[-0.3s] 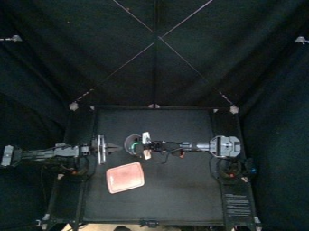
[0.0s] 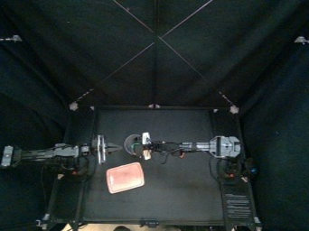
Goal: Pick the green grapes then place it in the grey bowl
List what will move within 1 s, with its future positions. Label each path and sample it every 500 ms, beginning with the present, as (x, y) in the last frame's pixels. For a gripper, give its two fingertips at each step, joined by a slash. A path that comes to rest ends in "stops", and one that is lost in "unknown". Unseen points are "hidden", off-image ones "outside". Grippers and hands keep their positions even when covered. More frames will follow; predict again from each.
right gripper: (134, 142)/(136, 154) (135, 140)/(136, 153) (146, 143)/(145, 156)

